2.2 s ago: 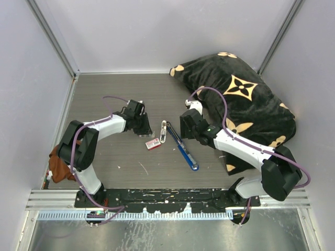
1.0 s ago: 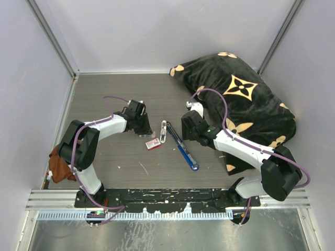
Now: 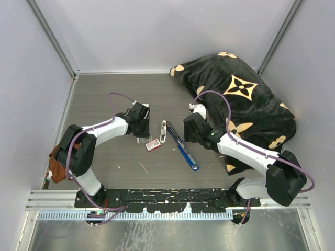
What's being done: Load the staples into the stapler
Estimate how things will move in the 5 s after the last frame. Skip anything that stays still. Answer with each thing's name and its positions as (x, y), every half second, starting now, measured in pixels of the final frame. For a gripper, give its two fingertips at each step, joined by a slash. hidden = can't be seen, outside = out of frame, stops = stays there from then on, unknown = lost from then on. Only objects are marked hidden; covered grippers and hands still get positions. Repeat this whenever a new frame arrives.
robot's left gripper: (147, 136)/(148, 136) (141, 133)/(146, 133) (120, 138)/(132, 135) (122, 142)/(133, 139) (122, 142)/(133, 139) (121, 142)/(133, 139) (121, 143)/(133, 141) (123, 139)/(134, 138) (136, 129)/(144, 139) (149, 131)/(155, 144) (153, 131)/(158, 143)
robot's right gripper: (187, 135)/(198, 134) (179, 135)/(189, 133) (147, 138)/(155, 135) (145, 140)/(151, 138) (146, 139)/(150, 138) (146, 139)/(148, 139) (145, 138)/(146, 138) (147, 129)/(148, 129) (155, 123)/(156, 123) (158, 133)/(158, 133) (155, 134)/(156, 133)

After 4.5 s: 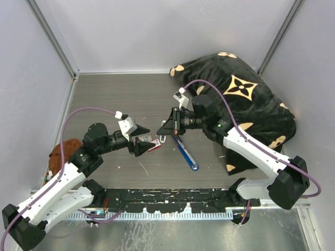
robot's left gripper: (150, 131)/(155, 144) (153, 131)/(158, 143) (154, 138)/(158, 145) (155, 140)/(157, 143) (156, 139)/(157, 141) (156, 141)/(157, 142) (156, 141)/(156, 143) (144, 143)/(149, 146) (133, 148)/(145, 149) (115, 144)/(132, 143) (102, 139)/(121, 138)
robot's right gripper: (157, 133)/(158, 133) (156, 134)/(156, 134) (157, 137)/(157, 137) (157, 136)/(157, 136) (156, 139)/(156, 139) (155, 140)/(155, 140) (155, 140)/(155, 140) (158, 142)/(158, 142) (159, 146)/(162, 145) (143, 184)/(150, 179) (129, 199)/(137, 191)

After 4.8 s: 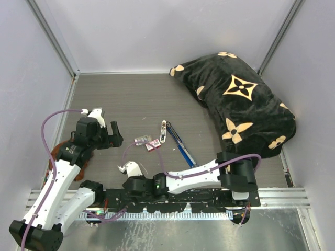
robot's left gripper: (104, 140)/(122, 138) (101, 138)/(120, 137) (101, 138)/(120, 137) (101, 138)/(120, 137) (105, 137)/(123, 136) (126, 137)/(137, 140) (142, 134)/(148, 148) (153, 138)/(157, 153) (141, 126)/(152, 140) (122, 123)/(136, 124) (105, 122)/(121, 118)
robot's right gripper: (132, 196)/(140, 189) (131, 203)/(138, 197) (131, 204)/(135, 200) (132, 202)/(134, 200) (139, 184)/(141, 182) (157, 151)/(159, 151) (158, 143)/(158, 143) (156, 141)/(156, 141) (156, 142)/(157, 142) (164, 135)/(178, 133) (148, 114)/(161, 109)

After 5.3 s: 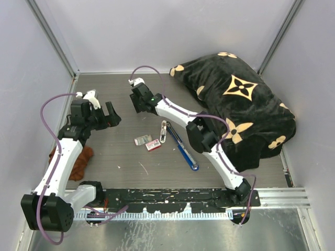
small white stapler: (163, 131) (163, 131) (163, 131) (163, 131) (163, 131) (163, 131) (163, 131) (163, 132) (162, 136) (160, 141) (160, 142)
robot's left gripper: (103, 122)/(120, 118) (103, 123)/(120, 119) (103, 122)/(121, 119) (108, 122)/(123, 119) (138, 121)/(148, 123) (158, 117)/(164, 120) (164, 119)/(169, 123) (166, 123)/(168, 125) (161, 127)/(163, 128) (157, 133)/(160, 133) (159, 133)/(161, 134)
robot's right gripper: (139, 108)/(147, 104) (140, 105)/(147, 102) (139, 103)/(143, 101) (141, 103)/(143, 102) (153, 97)/(155, 96) (180, 113)/(183, 112) (182, 122)/(184, 122) (181, 124)/(184, 124) (182, 129)/(185, 128) (169, 143)/(171, 142) (164, 151)/(166, 150)

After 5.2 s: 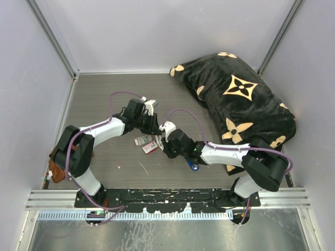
small white stapler: (160, 142) (161, 142) (161, 143) (161, 143) (161, 143) (161, 143) (161, 143) (163, 144) (168, 151) (170, 158) (170, 159)
robot's left gripper: (159, 134)/(162, 134) (160, 134)/(163, 134) (161, 134)/(163, 135) (161, 134)/(163, 135) (160, 134)/(163, 135) (161, 134)/(163, 134) (161, 134)/(163, 134) (162, 135)/(164, 135) (168, 140)/(170, 141) (170, 148)/(172, 149) (171, 149)/(172, 151)
robot's right gripper: (165, 150)/(167, 148) (164, 146)/(166, 144) (163, 145)/(165, 143) (163, 145)/(164, 143) (162, 145)/(164, 143) (162, 145)/(165, 143) (162, 145)/(166, 142) (162, 141)/(168, 138) (170, 149)/(175, 148) (172, 155)/(177, 154) (172, 162)/(176, 161)

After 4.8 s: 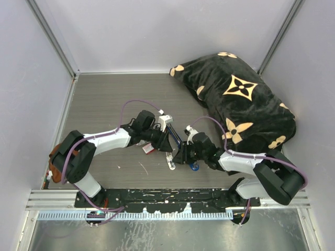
small white stapler: (170, 159) (170, 159) (171, 161) (173, 163) (175, 167) stops
robot's left gripper: (171, 149)/(172, 150) (171, 149)/(172, 151) (171, 151)/(173, 152) (175, 152)/(177, 154) (178, 156)/(179, 158) (178, 157)/(179, 159) (178, 157)/(179, 159) (178, 157)/(179, 159) (177, 155)/(179, 158) (171, 143)/(177, 147) (148, 126)/(160, 131)
robot's right gripper: (173, 160)/(177, 159) (172, 162)/(173, 162) (171, 160)/(172, 160) (172, 166)/(173, 166) (174, 167)/(175, 167) (173, 166)/(174, 166) (173, 167)/(175, 166) (175, 166)/(177, 165) (181, 162)/(184, 162) (175, 169)/(180, 168) (172, 166)/(176, 166)

